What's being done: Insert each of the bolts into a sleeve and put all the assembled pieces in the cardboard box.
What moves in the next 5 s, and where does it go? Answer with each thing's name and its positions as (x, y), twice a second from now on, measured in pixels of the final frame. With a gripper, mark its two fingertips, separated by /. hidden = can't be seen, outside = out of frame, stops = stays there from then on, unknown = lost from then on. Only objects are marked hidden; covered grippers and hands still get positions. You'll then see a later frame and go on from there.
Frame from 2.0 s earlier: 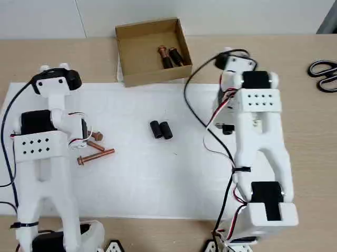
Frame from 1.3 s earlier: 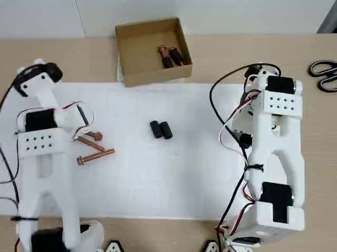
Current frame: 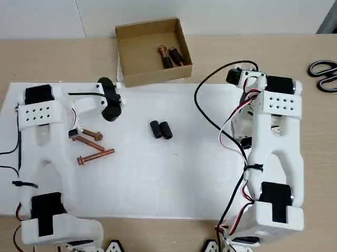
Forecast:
copper bolt: (90, 133) (90, 133) (91, 132) (93, 129) (93, 129) hidden hidden hidden (106, 45) (108, 49) (104, 106)
black sleeve: (246, 142) (246, 146) (243, 151) (240, 150) (239, 150) (239, 150) (241, 147) (242, 145) (240, 148) hidden (221, 161)
left gripper: (81, 119)/(76, 132) (88, 126)/(86, 139) (92, 126)/(91, 138) (95, 125)/(95, 133) (97, 123)/(97, 130) (98, 118)/(99, 125) (103, 100)/(105, 106) (105, 63)/(111, 66) (99, 33)/(107, 33) (97, 32)/(108, 32) (90, 93)/(100, 89)
right gripper: (241, 140)/(252, 140) (240, 144)/(251, 144) (237, 149)/(249, 149) (234, 149)/(246, 149) (233, 149)/(245, 149) (233, 149)/(245, 149) (235, 146)/(247, 146) (236, 142)/(248, 143) (233, 145)/(245, 146) (224, 151)/(238, 152) (212, 161)/(228, 162)

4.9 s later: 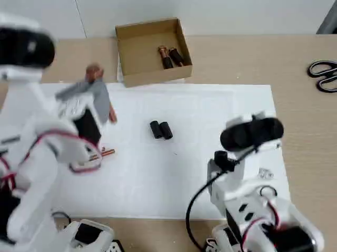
copper bolt: (103, 93) (106, 134) (110, 141) (129, 144) (142, 148) (144, 151) (155, 158) (155, 159) (151, 155) (151, 152) (151, 152)
black sleeve: (221, 160) (217, 166) (209, 170) (180, 163) (163, 169) (162, 172) (164, 173) stops
left gripper: (89, 80)/(100, 78) (93, 123)/(102, 118) (95, 134)/(105, 132) (114, 138)/(125, 136) (127, 140)/(139, 140) (130, 142)/(142, 143) (143, 147)/(154, 151) (144, 148)/(155, 151) (138, 145)/(150, 149) (138, 141)/(150, 145) (138, 141)/(150, 144)
right gripper: (212, 160)/(228, 161) (207, 165)/(224, 165) (199, 170)/(215, 168) (170, 165)/(186, 158) (155, 172)/(168, 162) (153, 175)/(166, 164) (153, 173)/(166, 162) stops

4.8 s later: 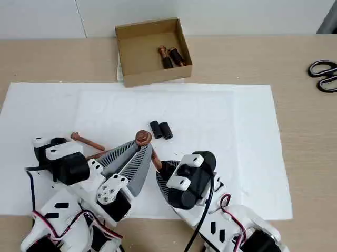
copper bolt: (151, 152) (151, 153) (151, 153) (159, 159) (166, 163) (168, 164) (167, 165) (167, 168) stops
left gripper: (138, 141)/(150, 144) (139, 141)/(151, 144) (140, 141)/(151, 143) (146, 149)/(157, 153) (156, 156)/(165, 161) (158, 158)/(168, 163) (157, 158)/(172, 169) (154, 156)/(173, 169) (153, 153)/(175, 164) (148, 148)/(172, 157) (133, 132)/(158, 137)
right gripper: (157, 172)/(170, 161) (153, 174)/(167, 163) (152, 175)/(166, 163) (157, 171)/(170, 159) (162, 171)/(174, 157) (163, 170)/(175, 157) (162, 170)/(174, 158) (161, 172)/(173, 159) (162, 172)/(173, 158) (162, 171)/(175, 157) (161, 169)/(175, 156)

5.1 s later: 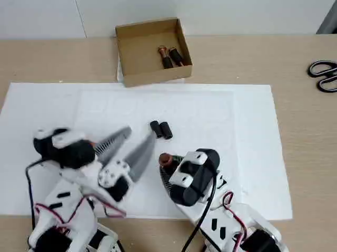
copper bolt: (170, 168) (189, 149) (181, 119) (174, 89) (166, 58) hidden hidden hidden (139, 60) (131, 64) (131, 63)
black sleeve: (171, 169) (189, 150) hidden hidden hidden hidden hidden hidden (142, 65) (133, 68) (133, 68)
left gripper: (130, 128)/(154, 133) (99, 92)/(122, 86) (103, 84)/(124, 79) (107, 76)/(127, 72) (111, 67)/(130, 65) (112, 70)/(131, 69) (114, 73)/(133, 73) (116, 75)/(134, 76) (111, 75)/(128, 74) (105, 89)/(123, 88) (100, 99)/(117, 95)
right gripper: (161, 169)/(175, 156) (180, 148)/(195, 143) (173, 119)/(188, 114) (167, 90)/(180, 86) (160, 61)/(173, 58) (154, 54)/(170, 50) (148, 47)/(166, 42) (144, 41)/(164, 35) (153, 55)/(172, 49) (153, 75)/(171, 71) (155, 103)/(170, 101)

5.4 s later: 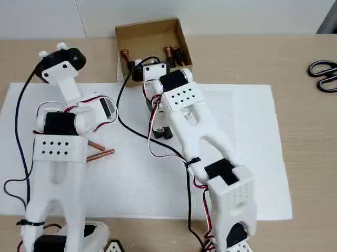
black sleeve: (156, 129) (156, 129) (145, 132) (130, 137) stops
black sleeve: (166, 130) (166, 130) (165, 131) (165, 131) (166, 130) (163, 119) hidden hidden hidden hidden hidden
left gripper: (95, 106)/(112, 101) (95, 106)/(112, 101) (95, 106)/(112, 101) (95, 106)/(112, 101) (95, 106)/(112, 101) (94, 107)/(111, 102) (85, 115)/(101, 108) (81, 127)/(95, 118) (76, 135)/(89, 126) (74, 138)/(87, 128) (75, 140)/(88, 130)
right gripper: (156, 126)/(170, 124) (156, 133)/(171, 131) (157, 135)/(171, 132) (158, 135)/(171, 132) (161, 134)/(172, 131) (156, 123)/(168, 120) (158, 106)/(171, 103) (180, 103)/(192, 102) (193, 102)/(205, 102) (192, 104)/(204, 104) (191, 107)/(203, 107)

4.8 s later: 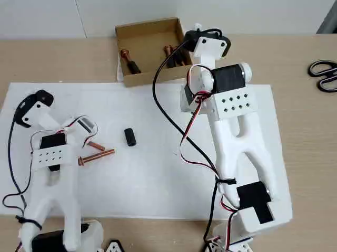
black sleeve: hidden hidden hidden (195, 114) (195, 114) (195, 114) (195, 114) hidden hidden hidden (176, 144)
copper bolt: (87, 142) (87, 142) (87, 142) (87, 141) (88, 139) (88, 137) (86, 130) (86, 114) (88, 93) (104, 106) (120, 118)
left gripper: (75, 140)/(88, 130) (76, 141)/(88, 130) (76, 142)/(88, 131) (77, 142)/(87, 131) (78, 139)/(87, 130) (80, 136)/(87, 129) (78, 128)/(84, 123) (77, 110)/(84, 104) (79, 87)/(86, 81) (97, 101)/(106, 97) (116, 115)/(126, 113)
right gripper: (191, 106)/(204, 106) (190, 108)/(203, 109) (189, 111)/(202, 111) (189, 113)/(201, 113) (189, 113)/(201, 113) (189, 113)/(201, 113) (189, 113)/(201, 113) (186, 113)/(199, 113) (181, 112)/(194, 112) (175, 127)/(189, 124) (169, 142)/(184, 136)

